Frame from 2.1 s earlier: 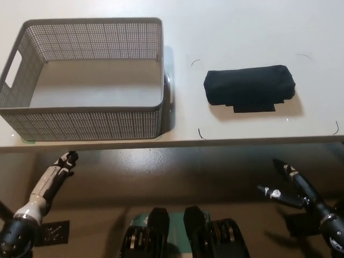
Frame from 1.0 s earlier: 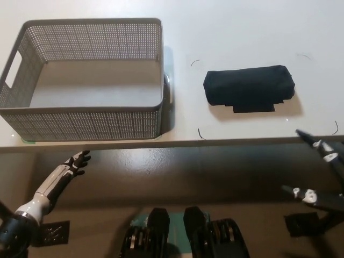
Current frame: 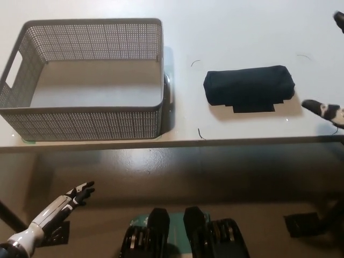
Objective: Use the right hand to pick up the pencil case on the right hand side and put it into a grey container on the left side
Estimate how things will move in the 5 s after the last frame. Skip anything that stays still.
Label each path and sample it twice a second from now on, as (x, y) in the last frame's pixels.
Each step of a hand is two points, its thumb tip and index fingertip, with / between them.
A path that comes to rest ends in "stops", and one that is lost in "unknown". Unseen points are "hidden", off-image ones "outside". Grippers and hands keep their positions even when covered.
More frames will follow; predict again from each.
left robot hand: (86, 203)/(94, 183) (84, 214)/(93, 193) (84, 220)/(92, 199) (84, 221)/(93, 200) (85, 220)/(94, 200) (85, 218)/(95, 199) (86, 216)/(96, 196) (87, 209)/(97, 190) (91, 198)/(98, 186) (92, 191)/(99, 181) (92, 189)/(98, 177)
right robot hand: (302, 104)/(335, 15) (264, 63)/(286, 0) (237, 49)/(255, 6) (229, 61)/(238, 21) (223, 68)/(226, 33) (228, 76)/(227, 43) (231, 88)/(232, 59) (231, 96)/(232, 73) (230, 99)/(230, 77) (227, 101)/(230, 79) (228, 96)/(232, 77)

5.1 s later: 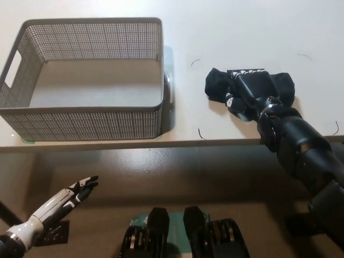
black fabric pencil case: (250, 88) (251, 91) (230, 59) (181, 33) (111, 35) (86, 62) (104, 97) stops
left robot hand: (91, 188)/(98, 177) (91, 189)/(98, 178) (90, 194)/(97, 183) (92, 201)/(98, 190) (99, 210)/(104, 199) (108, 214)/(112, 202) (115, 215)/(118, 203) (117, 221)/(117, 205) (114, 225)/(116, 213) (112, 236)/(113, 222) (103, 234)/(103, 222)
right robot hand: (228, 95)/(232, 77) (228, 88)/(232, 75) (209, 47)/(216, 33) (162, 21)/(169, 5) (92, 26)/(96, 9) (60, 51)/(62, 22) (64, 77)/(70, 20) (73, 72)/(83, 11) (138, 75)/(154, 17) (226, 86)/(253, 33) (279, 148)/(310, 101)

